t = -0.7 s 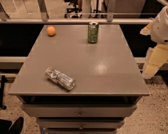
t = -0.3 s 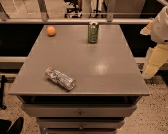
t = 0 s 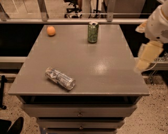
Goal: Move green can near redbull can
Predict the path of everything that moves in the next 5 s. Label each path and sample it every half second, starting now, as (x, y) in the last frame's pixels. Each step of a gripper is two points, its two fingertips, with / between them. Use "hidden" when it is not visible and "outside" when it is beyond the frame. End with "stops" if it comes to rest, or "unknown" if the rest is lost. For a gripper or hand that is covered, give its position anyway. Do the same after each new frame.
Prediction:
green soda can: (93, 32) (93, 32) (93, 32) (93, 32) (93, 32) (93, 32) (93, 32) (93, 32) (91, 31) (89, 33) (84, 37)
robot gripper with yellow fingers: (136, 71)/(136, 30) (109, 51)/(117, 20) (98, 45)/(110, 18) (95, 44)/(108, 20) (90, 39)/(106, 22) (87, 36)/(98, 22) (85, 35)/(93, 23) (86, 33)/(91, 25) (86, 31)/(88, 25) (83, 32)/(86, 26) (78, 37)/(82, 30)

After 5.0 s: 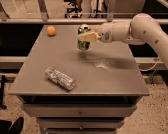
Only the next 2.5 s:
green soda can: (84, 37) (76, 46) (72, 53) (69, 57) (68, 61) (67, 62)
robot gripper with yellow fingers: (78, 37)/(82, 30) (71, 47)/(75, 37) (66, 54)/(71, 43) (64, 59)/(69, 47) (63, 63)/(67, 49) (69, 70)/(69, 47)

